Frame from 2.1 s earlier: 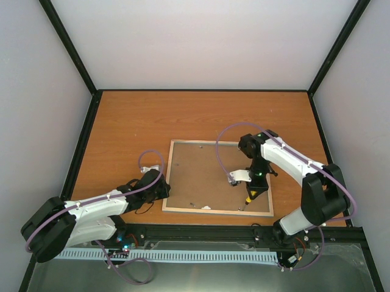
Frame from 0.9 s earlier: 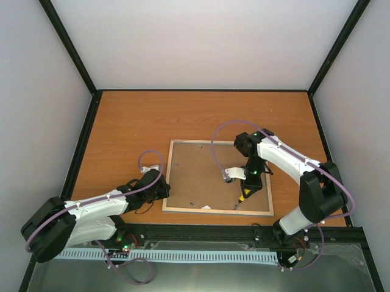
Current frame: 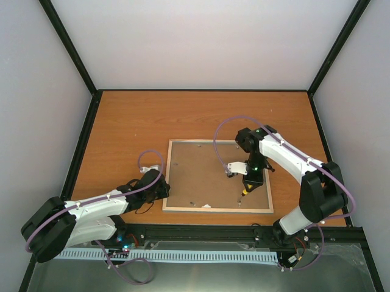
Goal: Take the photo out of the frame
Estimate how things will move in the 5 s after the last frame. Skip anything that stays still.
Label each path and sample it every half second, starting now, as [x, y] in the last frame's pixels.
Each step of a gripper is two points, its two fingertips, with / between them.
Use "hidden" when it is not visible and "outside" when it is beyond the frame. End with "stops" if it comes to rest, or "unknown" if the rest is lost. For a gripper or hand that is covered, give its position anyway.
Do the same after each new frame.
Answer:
yellow screwdriver: [247, 189] [229, 177] [224, 162] [224, 156] [224, 158] [216, 171] [213, 178] [209, 180] [193, 173] hidden hidden
robot's left gripper: [165, 188]/[168, 187] [165, 188]/[168, 187] [169, 166]/[180, 167] [176, 140]/[196, 151] [161, 123]/[185, 131] [206, 156]/[212, 169] [210, 174]/[212, 184] [212, 180]/[212, 183] [197, 177]/[199, 179] [152, 180]/[154, 179] [143, 184]/[145, 182]
robot's right gripper: [249, 190]/[249, 187] [231, 179]/[232, 176] [226, 164]/[227, 161] [227, 159]/[229, 155] [226, 160]/[228, 156] [221, 171]/[222, 168] [220, 179]/[220, 175] [220, 180]/[220, 176] [221, 180]/[223, 164] stops

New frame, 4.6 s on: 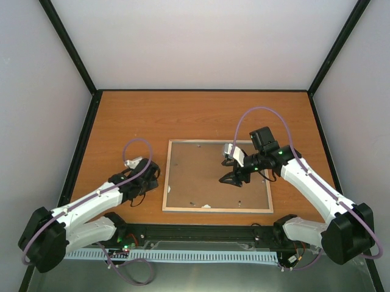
blue wooden picture frame: [218, 176] [218, 176] [218, 176] [218, 176] [218, 176] [218, 176] [218, 176] [215, 175] [212, 171] [217, 162] [228, 160]
brown backing board: [218, 176] [218, 176] [218, 176] [218, 176] [218, 176] [218, 176] [218, 176] [215, 175] [212, 171] [217, 162] [228, 160]
robot's left gripper: [147, 181]/[150, 180] [142, 186]/[144, 184] [140, 188]/[143, 186] [138, 189]/[144, 185] [140, 178]/[149, 174] [190, 181]/[198, 188] [207, 205]/[211, 214] [207, 208]/[209, 214] [209, 205]/[210, 209] [220, 187]/[221, 190] [231, 181]/[232, 184]
robot's right gripper: [220, 180]/[223, 165] [220, 181]/[223, 166] [221, 182]/[223, 167] [221, 183]/[223, 167] [221, 183]/[223, 167] [234, 160]/[243, 147] [237, 159]/[247, 149] [237, 159]/[246, 148] [248, 163]/[257, 149] [257, 192]/[261, 169] [257, 183]/[255, 165]

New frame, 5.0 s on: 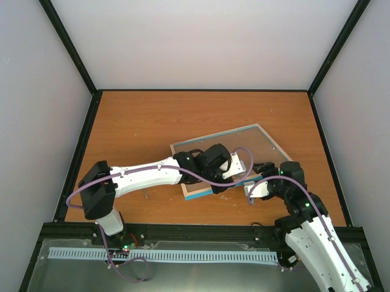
blue wooden picture frame: [229, 160] [230, 159] [232, 156] [231, 152] [229, 146] [233, 142] [233, 135] [248, 123] [247, 129] [233, 147] [228, 159]
hot-air balloon photo with white mat: hidden hidden hidden hidden hidden [233, 143] [233, 137] [248, 124] [247, 130] [233, 147] [228, 159]
robot's left gripper: [232, 181]/[233, 184] [234, 181]/[235, 184] [234, 180]/[235, 183] [206, 143]/[219, 157] [159, 143]/[179, 153] [154, 147]/[174, 155] [160, 153]/[179, 160] [172, 159]/[190, 166] [181, 161]/[198, 169] [180, 167]/[199, 172] [176, 175]/[194, 175]
robot's right gripper: [255, 182]/[253, 164] [253, 178]/[249, 165] [251, 172]/[250, 167] [251, 163]/[251, 158] [245, 144]/[246, 138] [240, 143]/[242, 139] [237, 131]/[240, 127] [255, 109]/[258, 107] [256, 111]/[259, 111] [255, 139]/[257, 140] [250, 153]/[251, 155]

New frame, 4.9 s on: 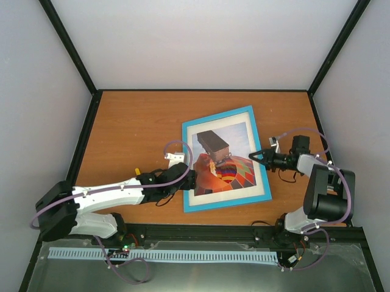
blue wooden picture frame: [224, 160] [237, 155] [250, 150] [260, 150] [260, 150] [260, 150] [260, 150] [260, 151] [260, 153] [259, 152] [247, 151]
hot-air balloon photo with white mat: [224, 160] [237, 155] [250, 150] [260, 150] [260, 150] [260, 150] [260, 150] [260, 151] [260, 152] [261, 154] [261, 155]
robot's left gripper: [178, 173]/[196, 174] [176, 176]/[194, 175] [178, 176]/[196, 175] [179, 177]/[197, 177] [181, 176]/[198, 177] [200, 163]/[215, 164] [211, 160]/[228, 161] [213, 162]/[228, 163] [212, 160]/[228, 161] [198, 153]/[215, 153] [176, 155]/[193, 153]
robot's right gripper: [250, 156]/[251, 158] [258, 151]/[259, 153] [276, 149]/[277, 151] [287, 152]/[293, 155] [294, 151]/[303, 154] [296, 148]/[310, 147] [287, 150]/[299, 149] [288, 151]/[297, 150] [291, 150]/[295, 150] [294, 150]/[298, 150] [290, 143]/[294, 143]

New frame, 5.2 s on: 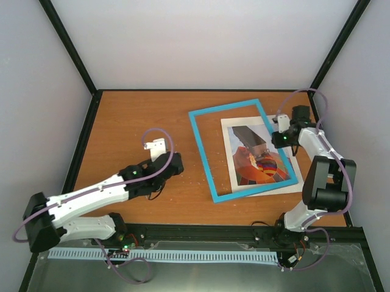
blue wooden picture frame: [241, 150] [209, 144] [192, 142] [184, 140] [179, 139] stops
robot's left gripper: [162, 158]/[179, 155] [155, 156]/[171, 151] [155, 158]/[171, 152] [153, 160]/[169, 154] [152, 162]/[168, 156] [166, 164]/[184, 162] [208, 163]/[225, 165] [226, 160]/[242, 161] [223, 159]/[237, 159] [227, 160]/[240, 160] [232, 158]/[244, 158]
robot's right gripper: [272, 142]/[276, 141] [239, 138]/[242, 138] [226, 137]/[229, 137] [211, 137]/[214, 137] [206, 139]/[215, 138] [242, 130]/[257, 128] [282, 152]/[302, 151] [275, 167]/[288, 164] [273, 172]/[285, 169] [273, 171]/[284, 168] [276, 171]/[287, 168]

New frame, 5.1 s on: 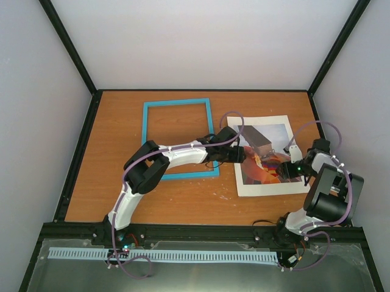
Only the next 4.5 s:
robot's left gripper: [234, 157]/[246, 158] [235, 159]/[247, 159] [222, 162]/[235, 163] [220, 162]/[233, 164] [223, 165]/[236, 166] [230, 166]/[242, 167] [238, 164]/[250, 166] [233, 168]/[245, 170] [234, 172]/[246, 174] [245, 171]/[257, 173]
robot's right gripper: [277, 172]/[289, 169] [296, 163]/[312, 162] [294, 166]/[305, 166] [291, 175]/[300, 174] [292, 176]/[302, 175] [294, 177]/[305, 176] [296, 177]/[308, 177] [290, 171]/[302, 169] [285, 174]/[296, 172] [287, 172]/[299, 170]

